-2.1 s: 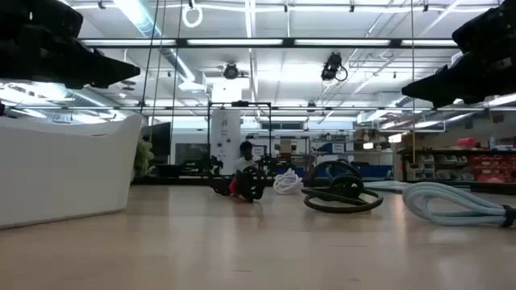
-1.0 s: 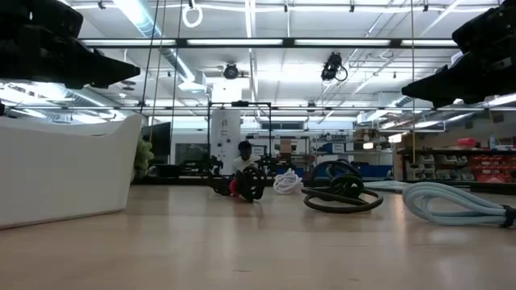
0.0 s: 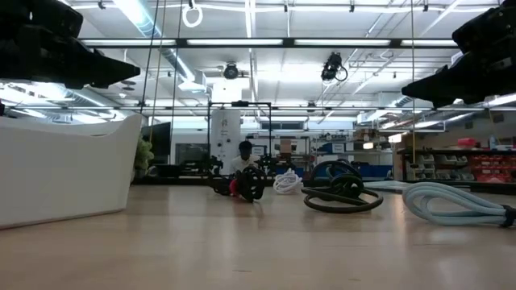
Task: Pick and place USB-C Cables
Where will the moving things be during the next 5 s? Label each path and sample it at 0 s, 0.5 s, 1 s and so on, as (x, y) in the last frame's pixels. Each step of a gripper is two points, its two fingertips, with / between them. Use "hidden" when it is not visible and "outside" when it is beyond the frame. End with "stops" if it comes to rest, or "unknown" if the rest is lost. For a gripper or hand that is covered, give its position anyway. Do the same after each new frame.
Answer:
black cable bundle with red strap: (239, 184) (239, 184) (239, 184) (239, 184) (239, 184) (239, 184) (237, 184) (240, 162) (252, 105) (242, 48) (110, 40)
left gripper: (139, 72)/(140, 69) (144, 80)/(143, 75) (149, 89)/(146, 80) (172, 108)/(169, 97) (206, 137)/(204, 129) (236, 173)/(231, 168) (246, 201)/(237, 195) (244, 176)/(235, 170) (253, 116)/(243, 112) (240, 59)/(230, 55) (109, 45)/(101, 40)

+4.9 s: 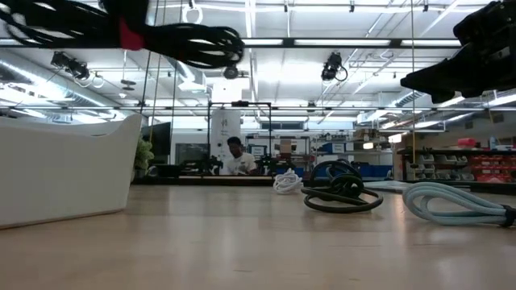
black cable bundle with red strap: (123, 35) (57, 58) hidden hidden hidden hidden hidden hidden hidden hidden hidden
loosely coiled black cable: (342, 188) (342, 188) (342, 188) (342, 188) (342, 188) (342, 188) (341, 186) (209, 120) (44, 39) hidden hidden
left gripper: (131, 42)/(121, 37) (22, 55)/(20, 50) (41, 55)/(56, 48) (165, 89)/(187, 81) (280, 149)/(302, 141) (317, 170)/(330, 164) (327, 172)/(334, 168) (188, 101)/(194, 97) (12, 12)/(20, 8) (0, 56)/(0, 44) (0, 60)/(0, 44)

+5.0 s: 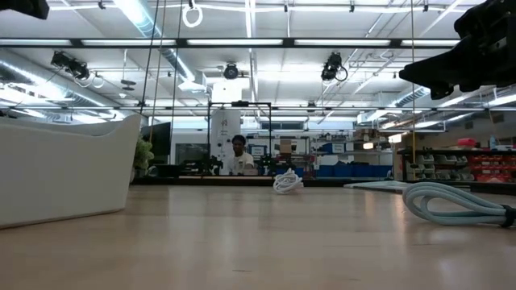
white cable bundle: (288, 182) (288, 182) (288, 182) (288, 182) (288, 182) (288, 182) (288, 182) (288, 182) (288, 182) (285, 157) (281, 132)
left gripper: (0, 60)/(0, 44) (32, 48)/(69, 30) (46, 44)/(92, 23) (0, 81)/(0, 74) (0, 58)/(0, 52) (173, 81)/(176, 76) (264, 123)/(258, 120) (315, 162)/(303, 159) (304, 195)/(292, 188) (294, 158)/(286, 153) (284, 120)/(280, 117)

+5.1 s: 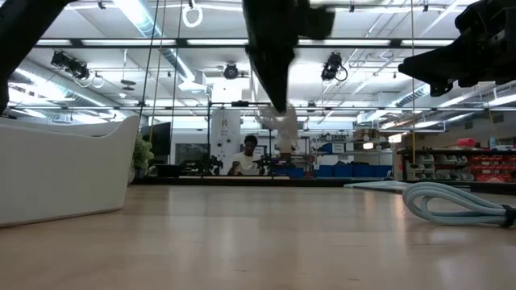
white cable bundle: (281, 127) (190, 57) (70, 62) (27, 98) (28, 111) stops
pale blue cable bundle with black strap: (463, 205) (463, 205) (463, 205) (463, 205) (463, 205) (463, 205) (463, 205) (463, 205) (463, 205) (463, 200) (460, 115)
left gripper: (282, 113)/(279, 110) outside outside outside outside (173, 33)/(178, 30) (311, 88)/(328, 78) (422, 151)/(408, 146) (470, 204)/(440, 193) (465, 223)/(452, 214) (446, 130)/(431, 126)

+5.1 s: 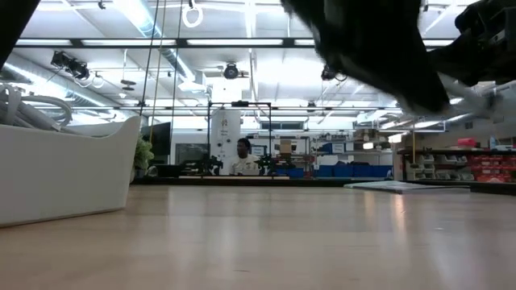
pale blue cable bundle with black strap: (460, 98) (368, 15) hidden (64, 19) (52, 44) (35, 74) (19, 105) (18, 106) stops
left gripper: (442, 112)/(427, 109) outside outside outside outside outside (0, 69)/(118, 18) (108, 60)/(171, 31) (216, 51)/(223, 43) outside (313, 21)/(319, 14)

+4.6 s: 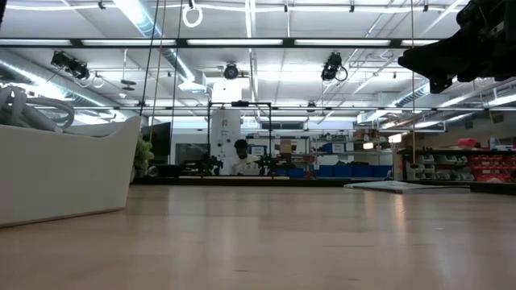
right gripper: (399, 63)/(398, 60) (399, 65)/(398, 62) (400, 77)/(399, 74) stops

